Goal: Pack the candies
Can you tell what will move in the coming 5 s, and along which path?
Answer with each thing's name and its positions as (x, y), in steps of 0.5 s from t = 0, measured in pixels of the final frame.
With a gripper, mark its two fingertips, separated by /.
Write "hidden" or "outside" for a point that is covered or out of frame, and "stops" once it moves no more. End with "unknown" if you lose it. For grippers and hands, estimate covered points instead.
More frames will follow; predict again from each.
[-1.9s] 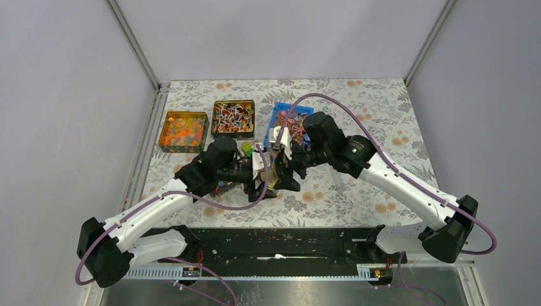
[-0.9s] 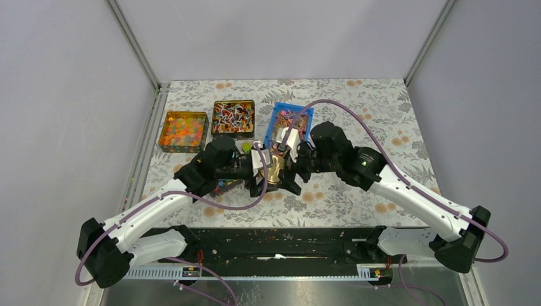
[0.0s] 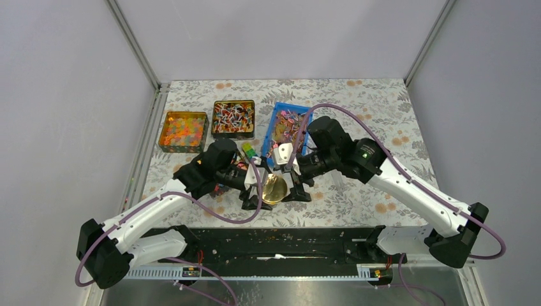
gold-lidded candy jar: (273, 188) (273, 188) (273, 188) (273, 187) (272, 183) (268, 173) (269, 172) (269, 174) (270, 183) (270, 182) (269, 177)
robot's left gripper: (278, 183)/(273, 207) (278, 183)/(273, 207) (279, 183)/(274, 206) (280, 182)/(274, 206) (279, 179)/(276, 203) (274, 163)/(278, 185) (272, 163)/(276, 185) (271, 168)/(271, 192) (275, 178)/(270, 202) (276, 178)/(271, 202) (275, 173)/(273, 196)
robot's right gripper: (281, 200)/(274, 170) (278, 197)/(272, 172) (278, 198)/(270, 169) (278, 201)/(270, 172) (277, 196)/(272, 170) (269, 179)/(276, 155) (270, 183)/(277, 156) (282, 191)/(281, 162) (278, 197)/(271, 168) (275, 195)/(269, 168) (273, 189)/(271, 164)

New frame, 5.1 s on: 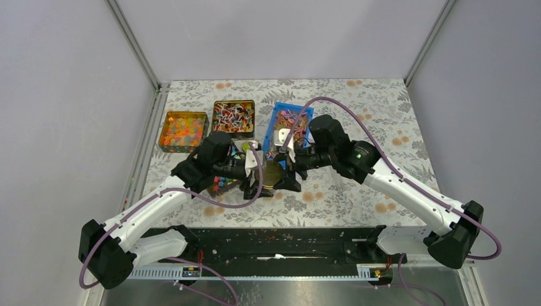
gold-lidded candy jar: (269, 176) (269, 170) (269, 165) (268, 174) (267, 180) (267, 179) (267, 177) (267, 172) (269, 177) (275, 185) (278, 189)
robot's left gripper: (275, 170)/(275, 193) (270, 159)/(275, 180) (269, 158)/(274, 180) (271, 168)/(271, 192) (275, 175)/(271, 200) (275, 176)/(271, 200) (275, 173)/(274, 196) (274, 170)/(275, 192) (272, 171)/(275, 193) (280, 181)/(281, 201) (280, 183)/(282, 203)
robot's right gripper: (272, 187)/(272, 162) (265, 175)/(272, 152) (267, 177)/(276, 150) (276, 183)/(279, 154) (275, 193)/(270, 165) (271, 192)/(266, 166) (268, 189)/(269, 164) (264, 185)/(270, 161) (272, 187)/(284, 163) (286, 178)/(302, 157) (289, 178)/(306, 157)

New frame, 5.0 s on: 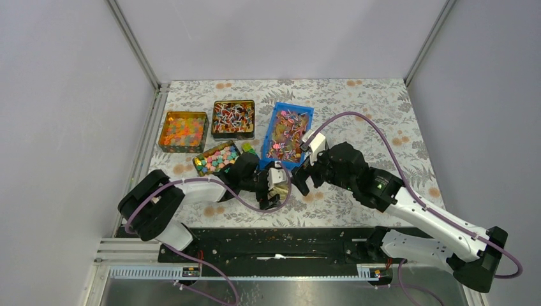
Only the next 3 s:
robot's left gripper: (280, 183)/(282, 204) (280, 181)/(283, 204) (275, 175)/(281, 198) (245, 148)/(260, 160) (197, 139)/(220, 144) (195, 146)/(218, 149) (190, 146)/(213, 146)
robot's right gripper: (289, 178)/(307, 157) (291, 178)/(309, 158) (290, 180)/(308, 160) (314, 173)/(335, 165) (340, 167)/(364, 166) (340, 160)/(362, 157) (346, 148)/(368, 146)

